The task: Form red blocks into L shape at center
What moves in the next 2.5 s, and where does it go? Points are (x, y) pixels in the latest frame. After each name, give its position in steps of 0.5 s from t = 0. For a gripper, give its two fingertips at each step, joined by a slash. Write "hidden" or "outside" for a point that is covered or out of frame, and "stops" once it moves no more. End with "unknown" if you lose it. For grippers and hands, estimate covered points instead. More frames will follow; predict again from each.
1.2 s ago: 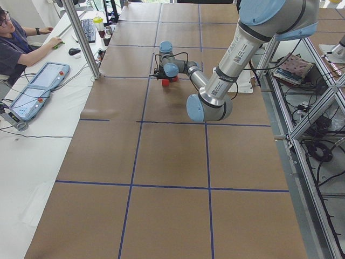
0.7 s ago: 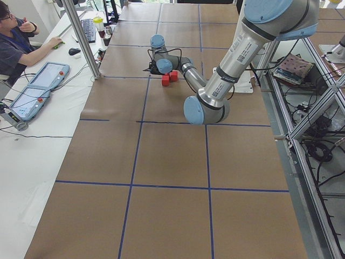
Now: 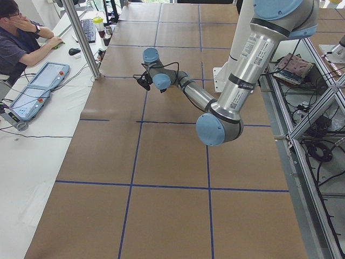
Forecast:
robot's left gripper: (162, 93)/(152, 85) (157, 128)/(155, 115) (147, 160)/(151, 145) (158, 187)/(162, 168) (160, 187)/(164, 168) (161, 187)/(165, 168)

